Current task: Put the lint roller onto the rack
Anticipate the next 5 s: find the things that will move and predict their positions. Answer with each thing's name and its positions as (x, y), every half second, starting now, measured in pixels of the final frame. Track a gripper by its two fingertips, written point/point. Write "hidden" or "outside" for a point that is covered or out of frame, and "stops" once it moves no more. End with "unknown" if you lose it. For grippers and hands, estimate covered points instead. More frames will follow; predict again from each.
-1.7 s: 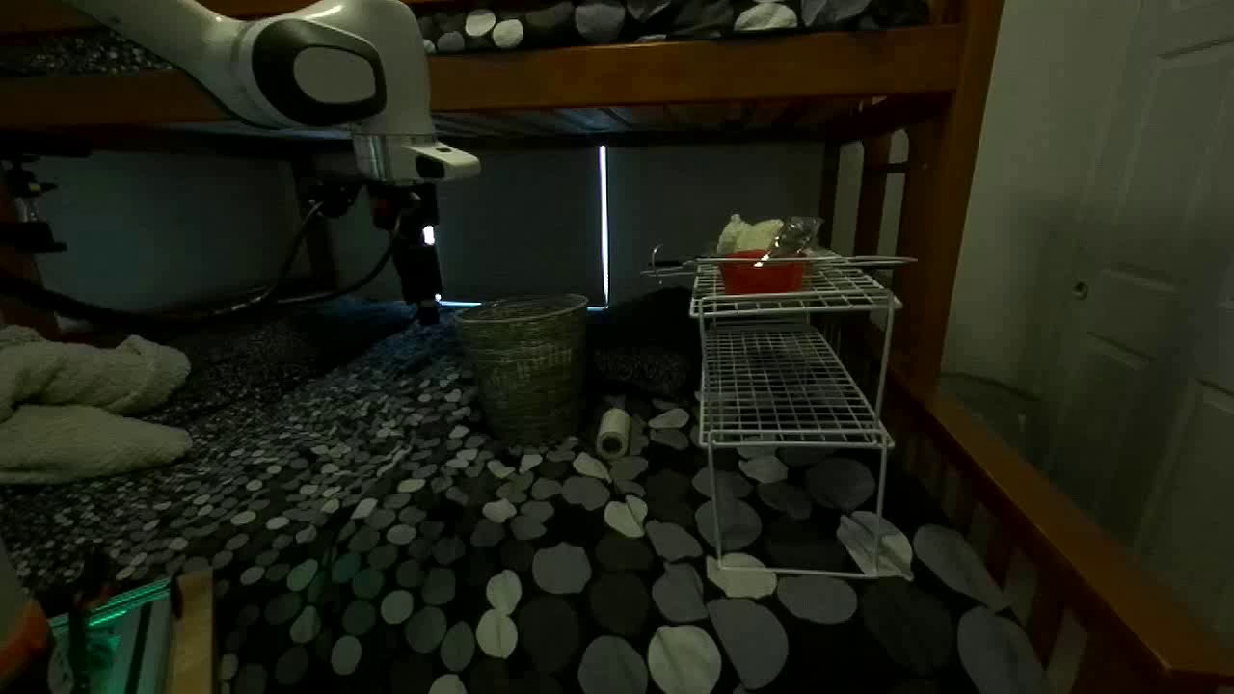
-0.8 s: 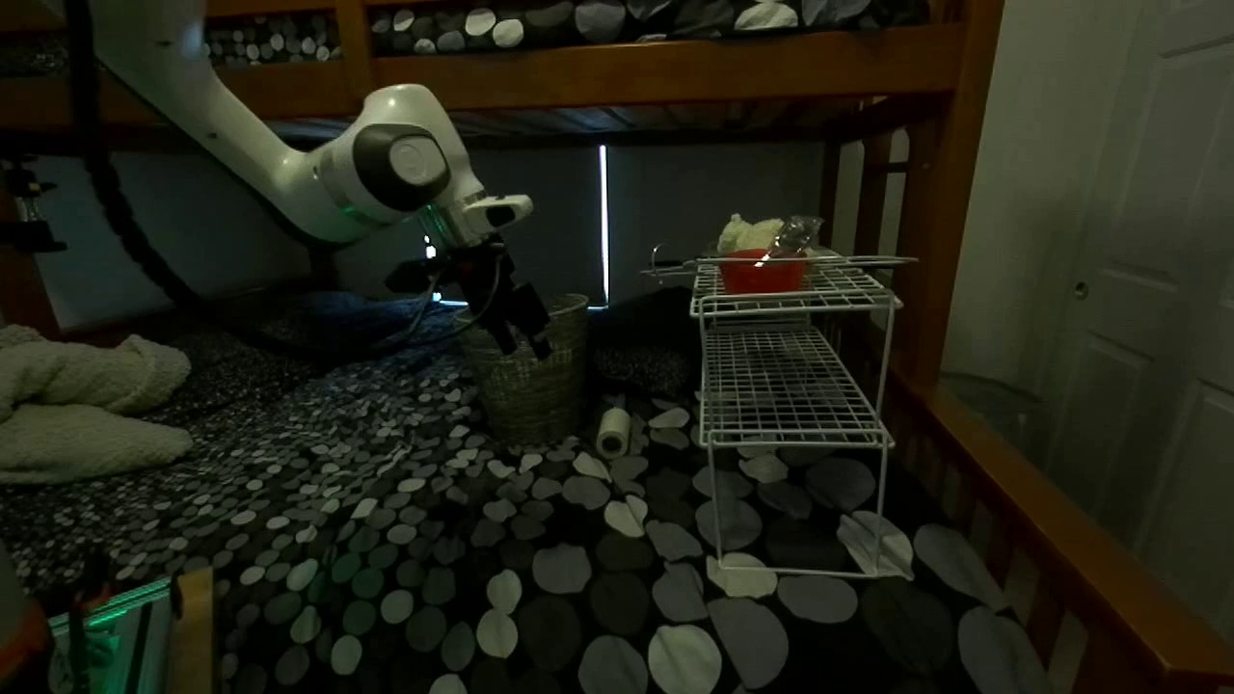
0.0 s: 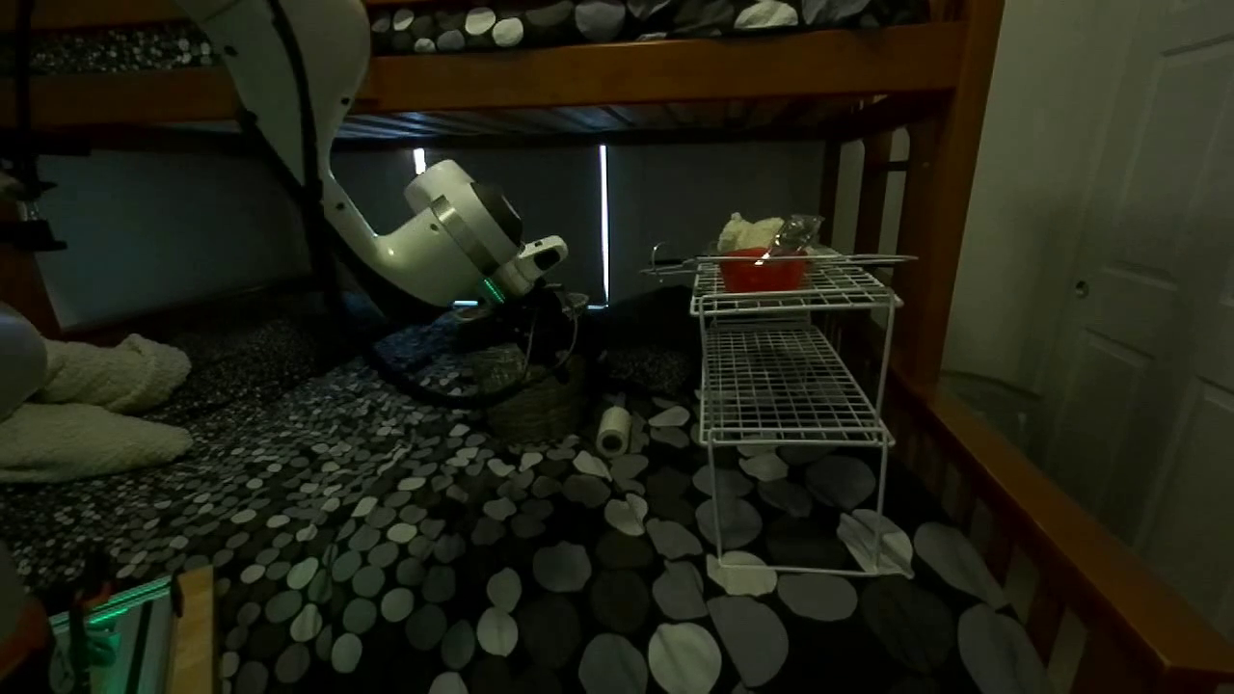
white lint roller with blue handle: (615, 424) (615, 424) (615, 424) (615, 424) (615, 424) (615, 424) (620, 427) (619, 419) (623, 385) (622, 335) (622, 334)
gripper: (608, 371)/(569, 378) (609, 438)/(578, 436) (619, 402)/(584, 399) (630, 399)/(590, 399) (633, 405)/(594, 410) (635, 429)/(598, 437) (638, 439)/(601, 441) (637, 435)/(610, 434) (643, 383)/(616, 378) (619, 361)/(598, 352) (603, 359)/(587, 349)

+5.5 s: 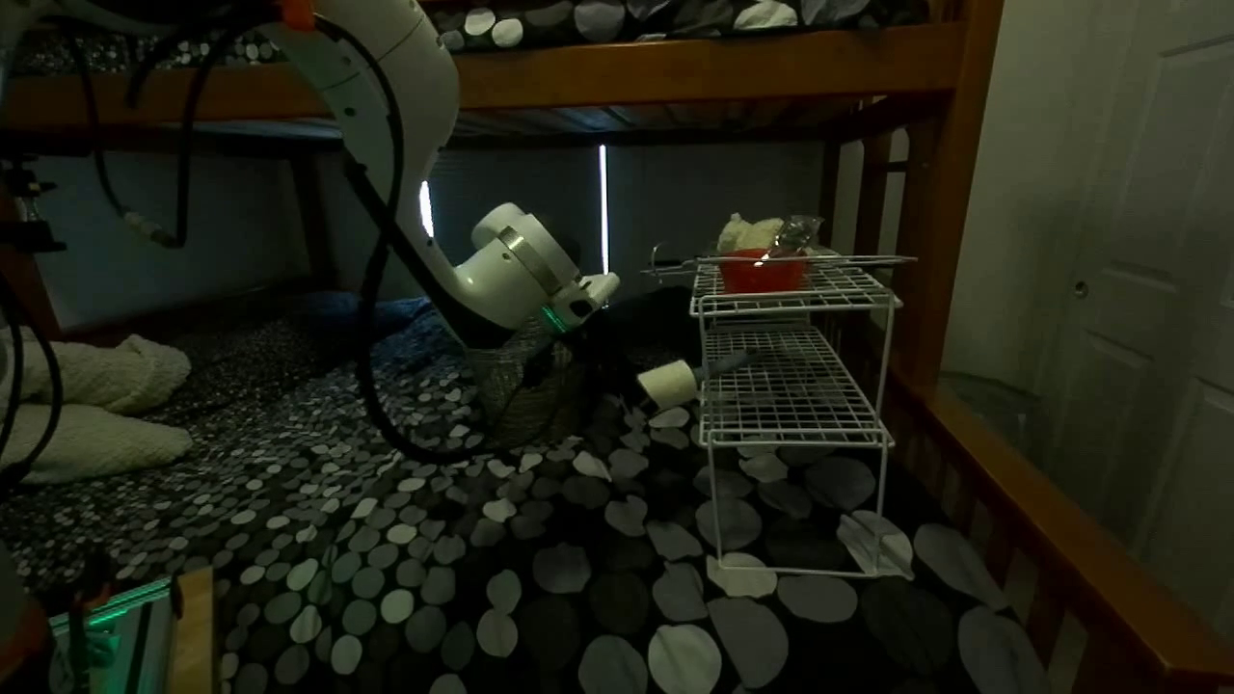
white lint roller with blue handle: (686, 378) (719, 378) (725, 356) (734, 355) (751, 369) stops
gripper: (656, 410)/(648, 397) (677, 416)/(673, 401) (687, 390)/(690, 369) (697, 382)/(700, 361) (709, 395)/(715, 372) (724, 397)/(731, 374) (722, 395)/(730, 364) (723, 391)/(729, 360) (718, 372)/(723, 347) (694, 353)/(696, 336) (653, 332)/(642, 316)

